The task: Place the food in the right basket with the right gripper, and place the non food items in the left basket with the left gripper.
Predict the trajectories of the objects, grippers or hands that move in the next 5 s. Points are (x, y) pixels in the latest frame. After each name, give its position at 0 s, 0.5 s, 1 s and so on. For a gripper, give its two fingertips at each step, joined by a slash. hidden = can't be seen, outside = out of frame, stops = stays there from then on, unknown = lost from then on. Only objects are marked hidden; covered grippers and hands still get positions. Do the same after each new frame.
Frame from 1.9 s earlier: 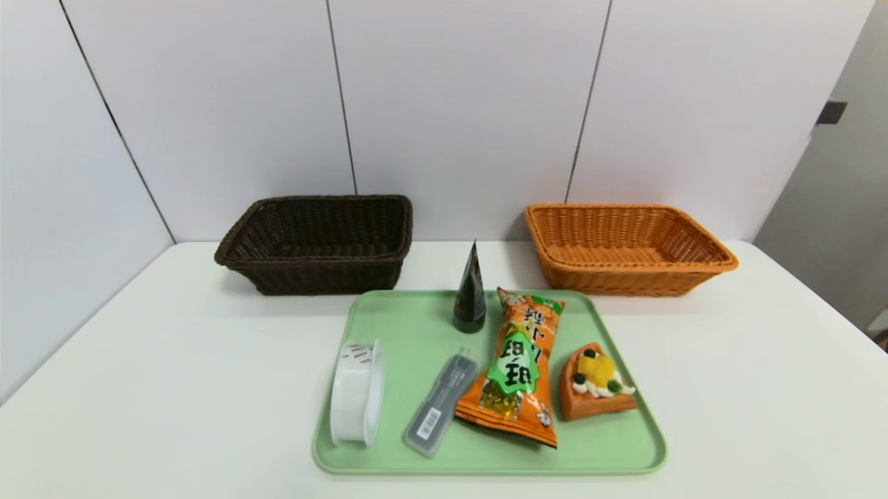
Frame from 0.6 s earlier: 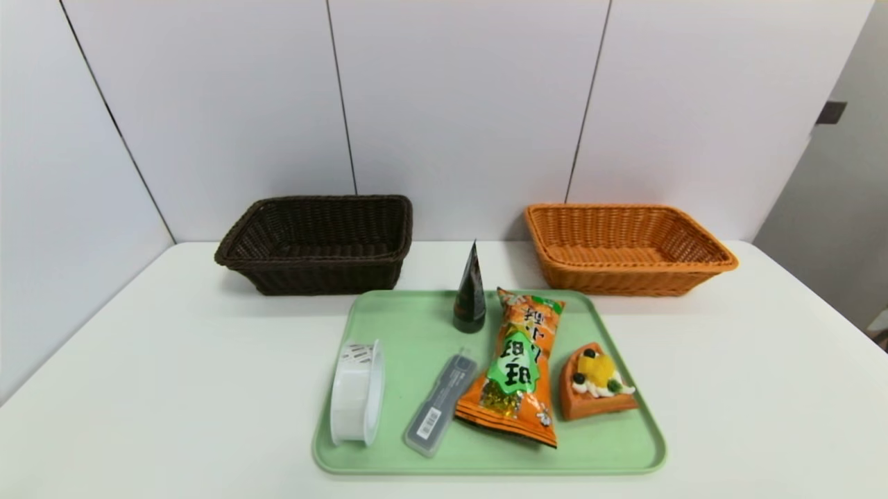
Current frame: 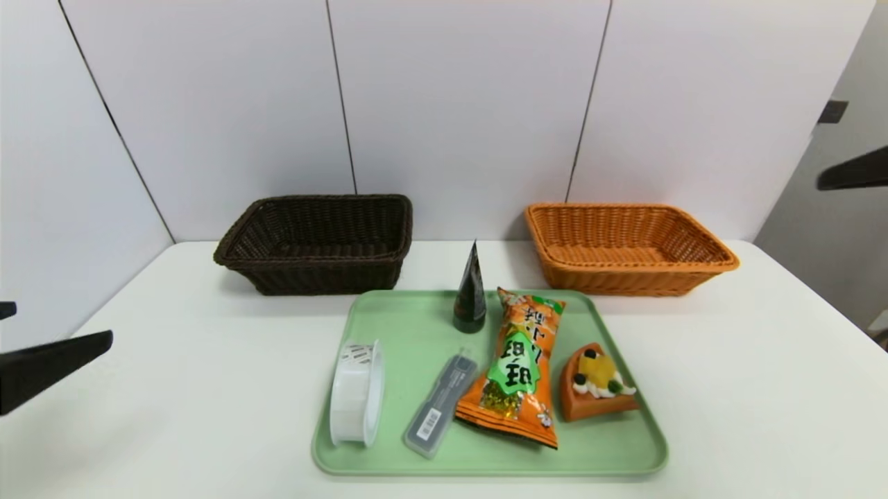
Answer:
robot's left gripper: (22, 307)/(113, 325) (95, 272)/(177, 265) (146, 266)/(224, 251) (156, 270)/(233, 256) (152, 275)/(230, 261) (142, 272)/(220, 257) (137, 279)/(216, 263) (129, 281)/(208, 266) (130, 280)/(209, 265) stops
robot's right gripper: (801, 189)/(875, 233) (582, 261)/(668, 310) (484, 281)/(568, 310) (479, 309)/(569, 319) (537, 333)/(630, 344) (596, 345)/(698, 387) (580, 354)/(674, 417) (575, 351)/(655, 411) (565, 355)/(639, 412) (563, 361)/(634, 415) (573, 377)/(611, 407)

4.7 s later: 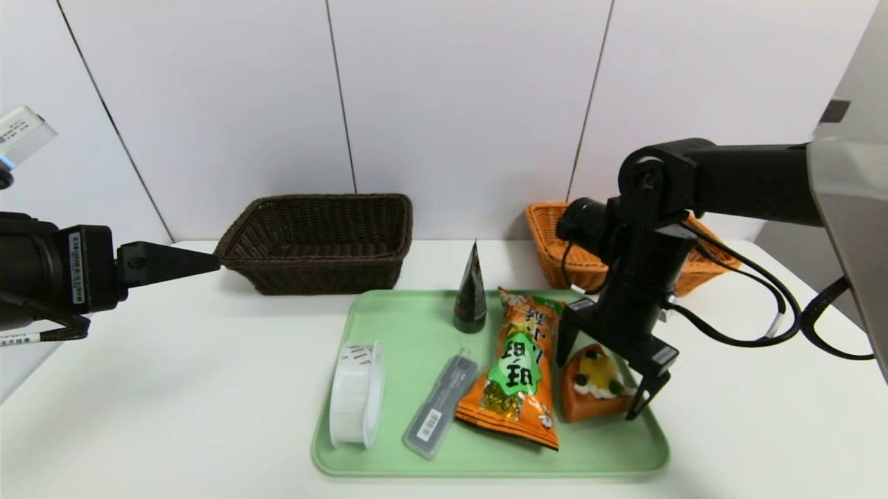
toy fruit cake slice: (597, 384) (598, 387) (614, 374) (633, 304) (646, 189) (640, 181) (626, 214) (617, 236) stops
robot's left gripper: (135, 276)/(213, 261) (133, 276)/(211, 260) (130, 274)/(209, 259) (130, 276)/(208, 261) (126, 287)/(206, 274) (122, 285)/(203, 273) (135, 277)/(214, 265) (140, 262)/(218, 248) (151, 229)/(226, 213) (152, 277)/(229, 273) (168, 336)/(255, 354)
robot's right gripper: (567, 367)/(626, 411) (574, 379)/(610, 406) (588, 362)/(627, 392) (616, 294)/(655, 327) (640, 154)/(660, 187) (628, 183)/(642, 210) (614, 223)/(626, 247) (610, 220)/(629, 257) (620, 196)/(644, 243) (647, 156)/(687, 219) (713, 234)/(806, 264)

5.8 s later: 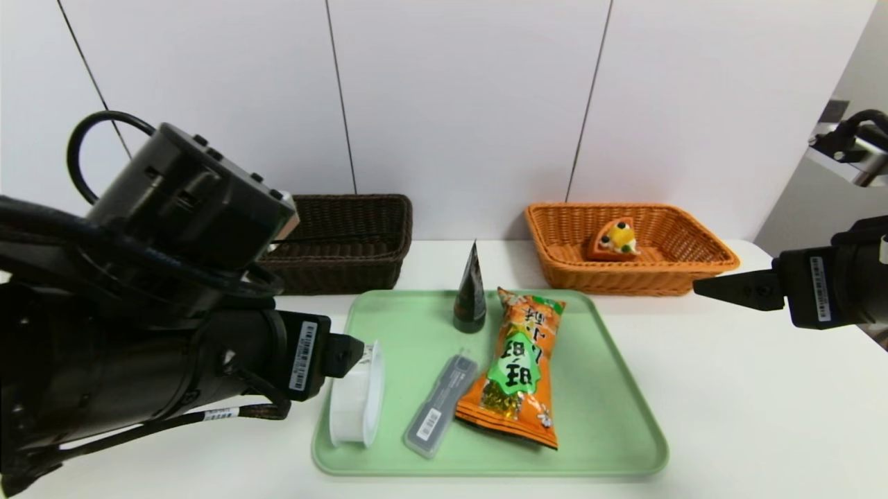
white tape roll: (357, 394) (357, 394) (357, 394) (357, 394) (358, 388) (359, 349) (302, 227) (271, 178) (271, 188) (272, 203) (273, 218)
robot's left gripper: (264, 332)/(359, 346) (299, 342)/(390, 353) (320, 370)/(406, 377) (323, 377)/(400, 383) (349, 380)/(376, 382) (351, 333)/(380, 332) (289, 208)/(317, 203) (257, 160)/(280, 156) (263, 190)/(282, 188) (270, 211)/(288, 210) (268, 221)/(286, 220)
robot's right gripper: (702, 290)/(785, 277) (703, 297)/(787, 284) (701, 300)/(784, 287) (702, 308)/(785, 295) (703, 315)/(786, 300) (703, 316)/(786, 302) (705, 324)/(789, 309) stops

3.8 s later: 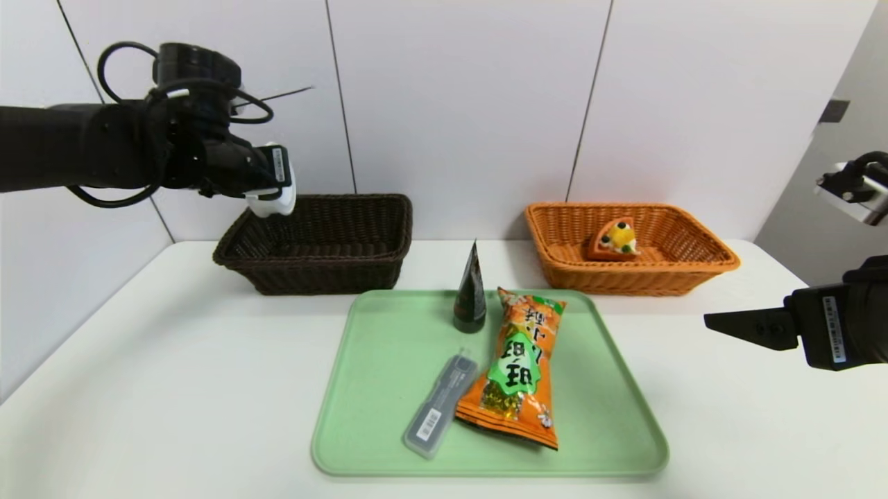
white tape roll: (271, 182) (272, 197) (272, 212) (273, 226) (274, 233) (275, 234) hidden hidden hidden (275, 234) (275, 234)
robot's left gripper: (260, 178)/(280, 176) (266, 204)/(285, 203) (270, 218)/(288, 217) (266, 219)/(284, 217) (257, 219)/(289, 217) (234, 183)/(286, 179) (256, 174)/(332, 165) (310, 268)/(399, 275) (363, 273)/(454, 290) (405, 283)/(491, 294) (420, 293)/(502, 297)
robot's right gripper: (712, 323)/(796, 307) (713, 324)/(797, 308) (712, 323)/(796, 307) (710, 321)/(795, 306) (713, 321)/(798, 306) (714, 322)/(799, 307) (711, 310)/(796, 297) (714, 307)/(799, 297) (712, 307)/(797, 297) (708, 294)/(792, 294) (706, 286)/(789, 288)

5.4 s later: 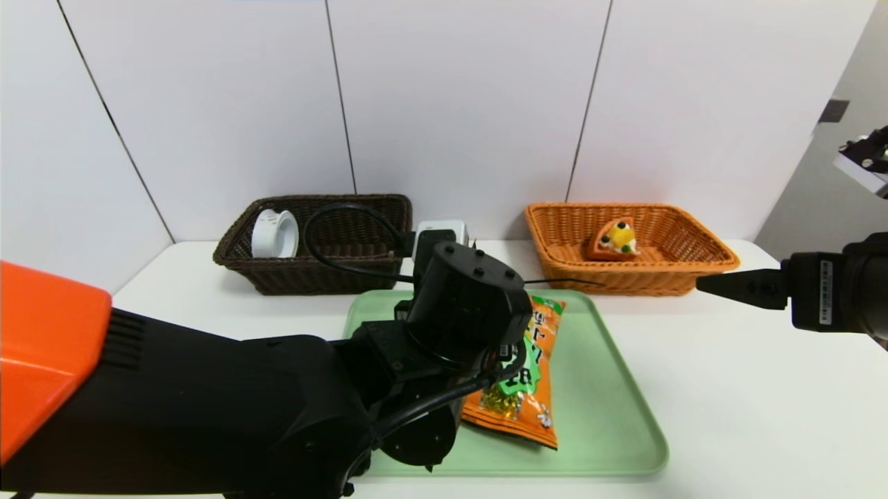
black cosmetic tube: hidden hidden hidden (470, 292) hidden hidden hidden hidden hidden (318, 164) (308, 201)
robot's left gripper: (431, 299)/(509, 301) (435, 304)/(509, 307) (434, 285)/(503, 291) (437, 287)/(504, 293) (437, 274)/(502, 280) (449, 277)/(489, 281) (461, 276)/(471, 276) (469, 226)/(481, 226) (388, 148)/(401, 147) (309, 158)/(319, 156) (307, 200)/(317, 199)
robot's right gripper: (705, 287)/(788, 288) (706, 288)/(789, 289) (708, 297)/(791, 297) (713, 302)/(797, 301) (725, 306)/(808, 304) (732, 308)/(816, 306) (731, 309)/(815, 306) (731, 314)/(814, 311) (722, 316)/(806, 315) (715, 316)/(800, 314) (712, 319)/(797, 318)

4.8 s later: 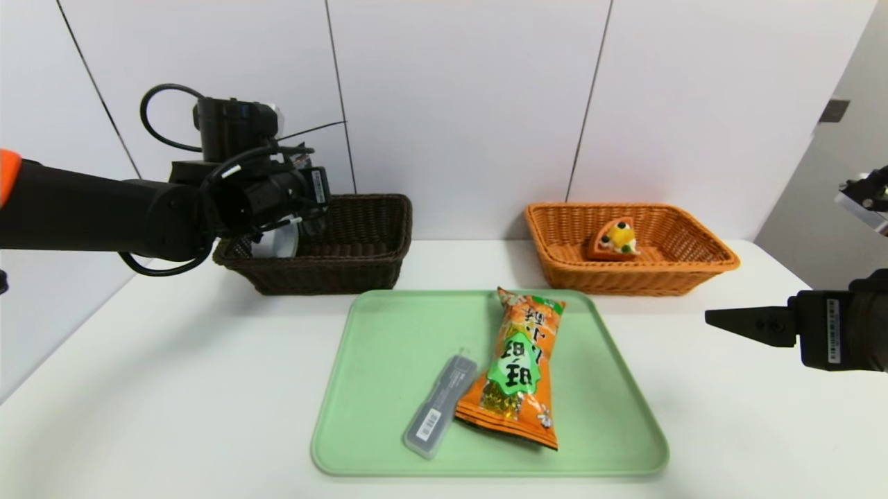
black cosmetic tube: (307, 190) (311, 217) (313, 229) (313, 234) stops
orange snack bag: (516, 367) (516, 367) (516, 367) (516, 367) (516, 367) (516, 367) (516, 367) (517, 368) (521, 367) (520, 324) (547, 246)
robot's left gripper: (306, 185)/(316, 184) (307, 213)/(316, 212) (299, 225)/(330, 222) (273, 181)/(323, 176) (255, 201)/(326, 195) (173, 299)/(260, 297) (85, 368)/(182, 370) (63, 376)/(161, 378) stops
robot's right gripper: (713, 319)/(797, 318) (713, 319)/(797, 318) (714, 317)/(799, 317) (713, 320)/(797, 320) (697, 269)/(780, 271) (569, 238)/(652, 259) (496, 327)/(570, 352) (494, 352)/(563, 374) (511, 361)/(541, 370) (512, 337)/(538, 346) (525, 213)/(547, 228)

